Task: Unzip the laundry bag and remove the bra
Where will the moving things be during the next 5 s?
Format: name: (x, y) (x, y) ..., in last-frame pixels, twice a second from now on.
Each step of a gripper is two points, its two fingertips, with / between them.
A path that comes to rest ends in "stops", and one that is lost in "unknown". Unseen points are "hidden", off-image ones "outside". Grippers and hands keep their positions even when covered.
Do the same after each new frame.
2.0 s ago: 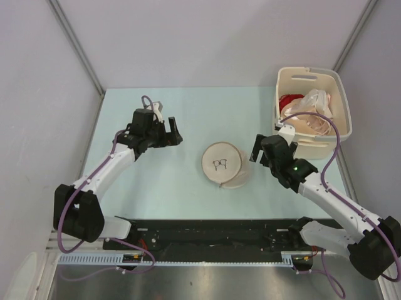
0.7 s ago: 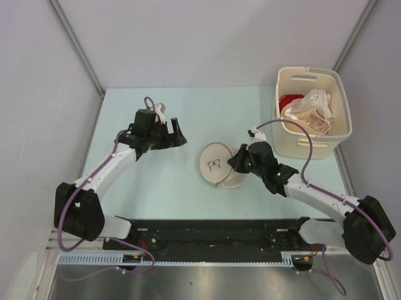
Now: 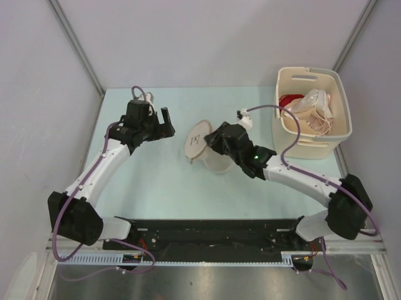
round white mesh laundry bag: (209, 148) (221, 156) (222, 157) (221, 156) (220, 153) (223, 149) (230, 151) (231, 151) (230, 150) (229, 147) (228, 148)
robot's left gripper: (153, 134)/(173, 130) (182, 136)/(202, 139) (214, 146)/(234, 152) (223, 147)/(229, 149) (215, 137)/(215, 137) (213, 131)/(234, 133) (180, 131)/(202, 129) (184, 154)/(203, 152) (196, 161)/(211, 157) (201, 152)/(211, 147) (204, 149)/(213, 144)
robot's right gripper: (206, 137)/(210, 139) (250, 128)/(262, 135) (260, 142)/(272, 147) (278, 141)/(290, 148) (277, 144)/(288, 151) (271, 145)/(283, 152) (237, 154)/(249, 159) (233, 148)/(239, 151) (235, 147)/(235, 147) (233, 141)/(233, 141) (231, 141)/(231, 141)

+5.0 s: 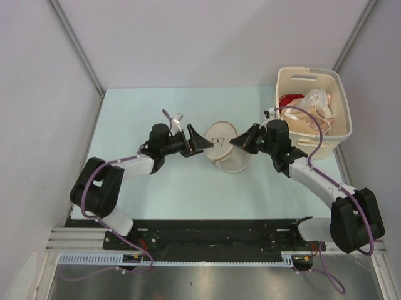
round white mesh laundry bag: (228, 148) (228, 148) (227, 147) (222, 147) (210, 147) (206, 148) (205, 148) (205, 150) (205, 149) (208, 149) (212, 148)
robot's left gripper: (204, 149)/(213, 144) (204, 152)/(213, 146) (207, 151)/(214, 144) (210, 145)/(210, 145) (200, 145)/(200, 145) (198, 147)/(198, 147) (199, 149)/(199, 149) (198, 149)/(198, 149) (198, 149)/(198, 149) (201, 145)/(201, 145) (208, 142)/(208, 142)
robot's right gripper: (231, 141)/(231, 141) (233, 140)/(233, 140) (232, 141)/(232, 141) (230, 140)/(235, 145) (221, 150)/(226, 152) (203, 166)/(210, 168) (199, 166)/(205, 167) (197, 164)/(202, 166) (201, 164)/(201, 164) (210, 162)/(210, 162) (216, 163)/(216, 163)

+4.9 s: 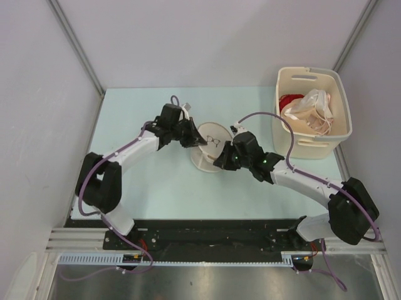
round white mesh laundry bag: (211, 148) (214, 149) (214, 148) (215, 147) (217, 144) (219, 144) (220, 145) (220, 145) (212, 139) (215, 140) (217, 141)
robot's left gripper: (205, 143)/(205, 143) (199, 139)/(215, 133) (194, 151)/(208, 142) (209, 151)/(212, 149) (208, 140)/(208, 140) (198, 136)/(213, 131) (199, 154)/(213, 144) (215, 150)/(224, 144) (208, 133)/(208, 133) (196, 130)/(210, 126) (194, 144)/(209, 136)
robot's right gripper: (215, 164)/(215, 164) (217, 162)/(217, 162) (216, 162)/(216, 162) (215, 161)/(215, 161) (231, 154)/(231, 154) (225, 157)/(225, 157) (224, 158)/(224, 158) (222, 161)/(222, 161) (229, 153)/(229, 153) (226, 155)/(226, 155) (218, 160)/(218, 160)

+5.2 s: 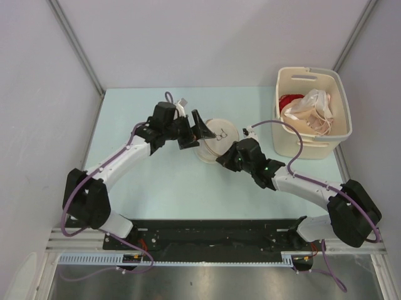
round white mesh laundry bag: (217, 141) (217, 140) (217, 139) (208, 140) (204, 141) (206, 142) (205, 142) (196, 146) stops
robot's left gripper: (200, 144)/(214, 136) (211, 143)/(211, 143) (205, 134)/(205, 134) (205, 136)/(205, 136) (203, 136)/(203, 136) (204, 136)/(204, 136) (204, 136)/(204, 136) (195, 140)/(208, 137) (188, 132)/(200, 128) (200, 143)/(210, 138) (186, 152)/(199, 149)
robot's right gripper: (218, 159)/(218, 159) (219, 159)/(219, 159) (239, 149)/(239, 149) (241, 148)/(249, 149) (217, 156)/(228, 151) (212, 150)/(222, 145) (210, 148)/(221, 143) (217, 143)/(217, 143) (224, 145)/(224, 145) (219, 147)/(219, 147) (217, 149)/(217, 149)

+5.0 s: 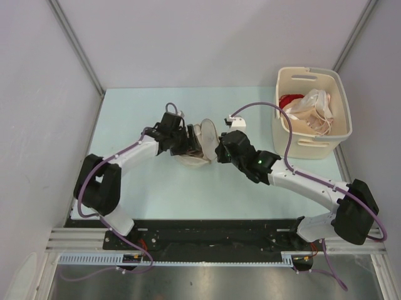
round white mesh laundry bag: (198, 144) (199, 145) (200, 146) (201, 144) (203, 141) (206, 134) (209, 144) (208, 151) (207, 148) (204, 147) (203, 146)
taupe bra: (195, 149) (195, 150) (196, 150) (199, 149) (202, 143) (203, 140) (210, 143) (205, 148) (204, 145) (205, 143) (207, 142)
robot's left gripper: (186, 152)/(199, 149) (188, 154)/(201, 151) (196, 151)/(196, 151) (199, 143)/(199, 143) (208, 137)/(208, 137) (210, 133)/(210, 133) (208, 140)/(208, 140) (208, 149)/(208, 149) (205, 143)/(205, 143) stops
robot's right gripper: (217, 149)/(217, 149) (218, 154)/(218, 154) (222, 157)/(222, 157) (226, 150)/(226, 150) (225, 142)/(225, 142) (226, 142)/(226, 142) (225, 141)/(237, 143) (225, 143)/(235, 145) (191, 170)/(197, 168) (209, 154)/(217, 154) (221, 141)/(226, 142)

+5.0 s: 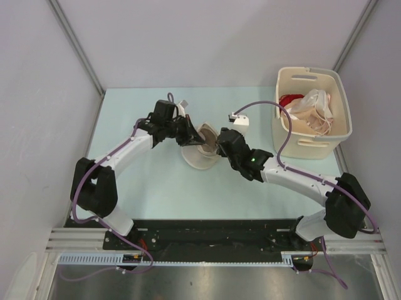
round white mesh laundry bag: (203, 146) (206, 142) (214, 131) (212, 157) (214, 158) (217, 159) (217, 157) (218, 156) (236, 128) (248, 116) (232, 137)
taupe bra: (207, 142) (207, 141) (214, 132) (221, 145) (222, 146) (224, 147) (224, 144) (225, 140) (243, 111) (256, 97) (241, 114)
robot's left gripper: (204, 142)/(204, 142) (203, 141)/(203, 141) (207, 133)/(207, 133) (220, 144)/(220, 144) (222, 139)/(222, 139) (221, 140)/(221, 140) (221, 140)/(221, 140) (221, 140)/(221, 140) (209, 132)/(220, 133) (199, 137)/(211, 135) (207, 142)/(219, 142)
robot's right gripper: (220, 141)/(227, 142) (234, 132)/(234, 132) (239, 108)/(239, 108) (235, 133)/(241, 134) (228, 121)/(242, 124) (221, 131)/(235, 134) (228, 140)/(241, 143) (227, 140)/(227, 140) (247, 107)/(247, 107) (261, 87)/(261, 87) (247, 108)/(247, 108)

